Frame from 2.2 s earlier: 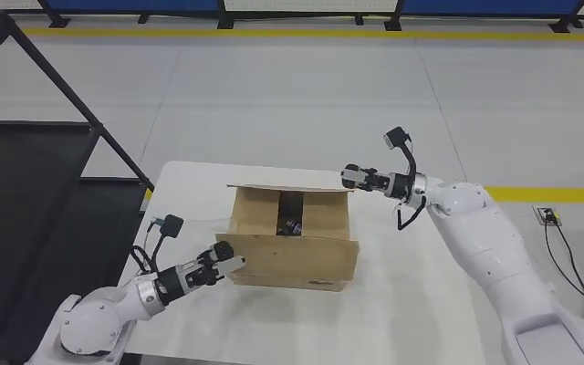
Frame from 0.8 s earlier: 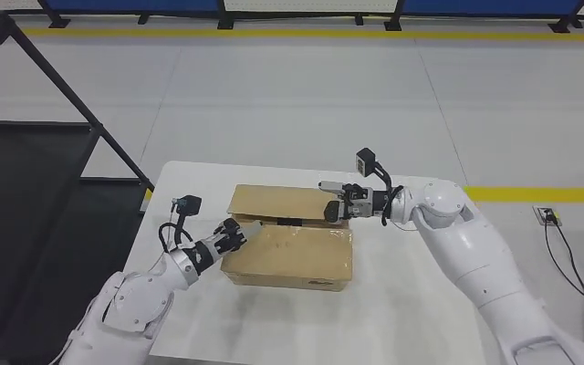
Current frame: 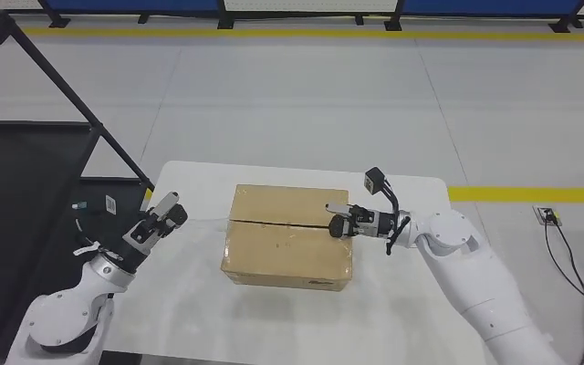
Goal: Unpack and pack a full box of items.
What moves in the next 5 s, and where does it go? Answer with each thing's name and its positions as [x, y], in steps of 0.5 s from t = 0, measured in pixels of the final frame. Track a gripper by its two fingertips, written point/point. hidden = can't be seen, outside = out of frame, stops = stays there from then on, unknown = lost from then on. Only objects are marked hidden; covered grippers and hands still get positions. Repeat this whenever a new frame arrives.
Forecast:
clear tape strip: [192, 224] [192, 224] [192, 224] [192, 224] [192, 224] [190, 223] [182, 216] [169, 205] [167, 191] [172, 177] [170, 169]
robot's left gripper: [180, 208]/[176, 194] [179, 211]/[175, 197] [181, 230]/[176, 205] [186, 242]/[181, 215] [204, 244]/[191, 210] [209, 226]/[192, 192] [195, 212]/[170, 184] [184, 200]/[156, 174] [189, 192]/[164, 163] [188, 180]/[160, 151] [187, 181]/[168, 159]
robot's right gripper: [328, 205]/[331, 226] [327, 205]/[331, 226] [318, 204]/[323, 225] stops

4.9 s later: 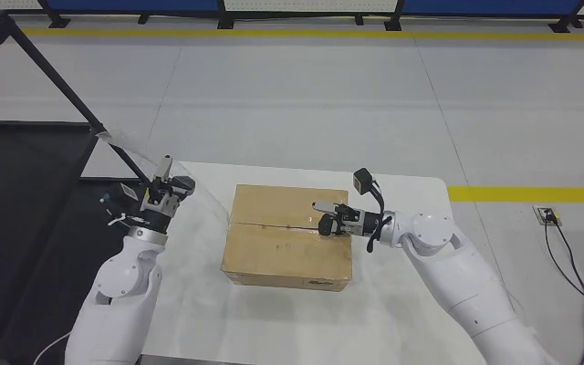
clear tape strip: [168, 170] [178, 165] [205, 166] [223, 184] [241, 199] [258, 205] [274, 211] [276, 217] [276, 219] [276, 221] [274, 224]
robot's left gripper: [188, 180]/[167, 157] [192, 176]/[176, 155] [207, 172]/[195, 153] [225, 177]/[218, 162] [231, 186]/[225, 172] [243, 187]/[243, 170] [247, 185]/[246, 167] [248, 186]/[246, 167] [247, 185]/[244, 166] [247, 184]/[242, 165] [251, 182]/[248, 165]
robot's right gripper: [315, 203]/[321, 225] [315, 203]/[321, 225] [319, 202]/[323, 224] [330, 203]/[331, 225] [334, 204]/[333, 226] [335, 214]/[334, 223] [344, 228]/[344, 220] [349, 243]/[346, 227] [307, 267]/[316, 247] [288, 260]/[307, 235] [276, 259]/[298, 234]

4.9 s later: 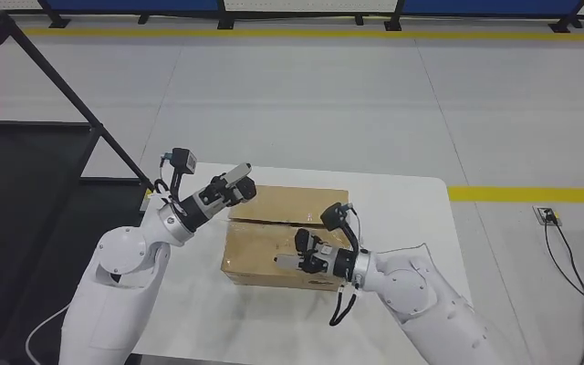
clear tape strip: [276, 224] [265, 227] [258, 229] [258, 229] [259, 229] [263, 230] [263, 230] [263, 230] [265, 230] [267, 231] [260, 223]
robot's left gripper: [251, 184]/[248, 165] [192, 177]/[163, 172] [83, 223]/[22, 226] [156, 246]/[127, 239] [156, 243]/[131, 230] [170, 244]/[156, 226] [176, 232]/[191, 225] [157, 223]/[211, 230] [168, 210]/[225, 239] [192, 196]/[240, 228] [210, 190]/[243, 213]
robot's right gripper: [276, 261]/[298, 236] [294, 244]/[311, 225] [306, 222]/[321, 217] [287, 246]/[309, 230] [270, 241]/[296, 233] [241, 240]/[270, 230] [234, 237]/[257, 218] [292, 238]/[304, 219] [310, 242]/[317, 222] [317, 246]/[324, 227] [321, 248]/[326, 229]

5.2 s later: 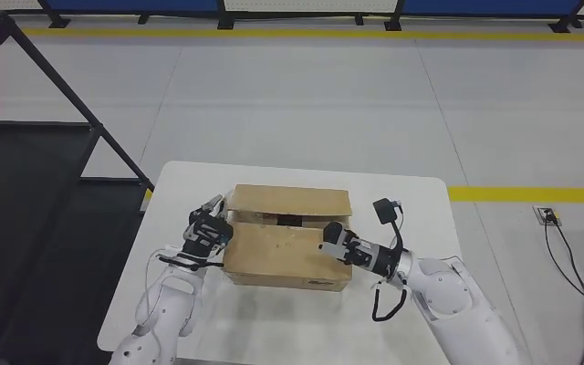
clear tape strip: [255, 217] [230, 217] [215, 221] [209, 222] [204, 223] [194, 230] [187, 222] [189, 212] [202, 203] [214, 198] [222, 199]
robot's left gripper: [214, 191]/[228, 198] [177, 187]/[178, 187] [140, 203]/[144, 203] [134, 204]/[138, 202] [121, 215]/[148, 203] [107, 228]/[143, 208] [70, 215]/[105, 198] [100, 164]/[127, 169] [111, 163]/[122, 163] [147, 166]/[162, 165] [163, 168]/[179, 168]
robot's right gripper: [321, 248]/[326, 229] [321, 245]/[325, 228] [317, 241]/[323, 226] [314, 240]/[320, 226] [312, 241]/[319, 228] [311, 240]/[317, 226] [307, 242]/[314, 228] [304, 245]/[311, 234] [300, 248]/[303, 239] [303, 239]/[296, 240] [314, 237]/[294, 237]

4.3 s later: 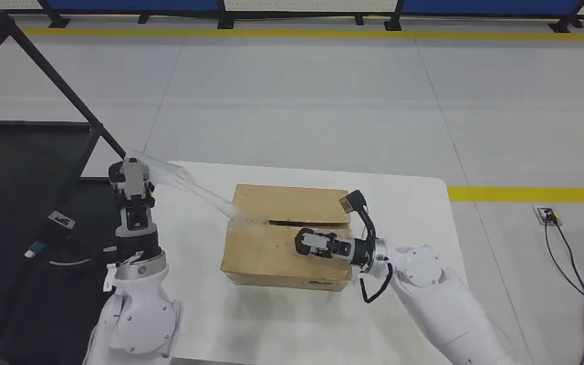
clear tape strip: [211, 198] [219, 199] [227, 199] [238, 201] [262, 209] [286, 217] [291, 226] [269, 235] [266, 185] [274, 177] [267, 183]
robot's left gripper: [127, 164]/[134, 163] [162, 168]/[178, 168] [165, 169]/[182, 170] [162, 170]/[178, 170] [146, 173]/[157, 170] [108, 193]/[109, 184] [125, 209]/[127, 200] [152, 217]/[161, 217] [189, 228]/[202, 236] [193, 223]/[214, 237] [215, 219]/[251, 241]
robot's right gripper: [304, 238]/[297, 239] [313, 237]/[294, 239] [297, 229]/[289, 231] [292, 227]/[292, 227] [302, 215]/[302, 215] [307, 209]/[307, 209] [290, 248]/[290, 248] [264, 198]/[264, 198] [274, 131]/[274, 131] [267, 153]/[267, 153] [272, 154]/[272, 154]

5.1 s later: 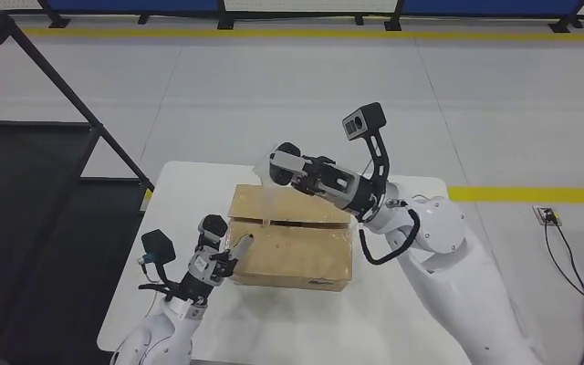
clear tape strip: [266, 184] [266, 185] [266, 185] [265, 185] [263, 183] [262, 179] [262, 174] [261, 170] [262, 168] [264, 167] [271, 165]
robot's left gripper: [214, 216]/[252, 237] [221, 205]/[253, 221] [228, 201]/[257, 215] [232, 201]/[260, 215] [250, 203]/[251, 203] [247, 204]/[247, 204] [234, 198]/[235, 198] [218, 191]/[218, 191] [207, 186]/[207, 186] [192, 195]/[218, 192] [187, 210]/[211, 205]
robot's right gripper: [271, 155]/[271, 155] [271, 155]/[271, 155] [271, 156]/[271, 156] [274, 158]/[273, 158] [277, 159]/[277, 160] [287, 150]/[287, 150] [297, 148]/[297, 148] [308, 139]/[308, 140] [316, 136]/[316, 137] [319, 130]/[319, 130] [314, 123]/[313, 123]

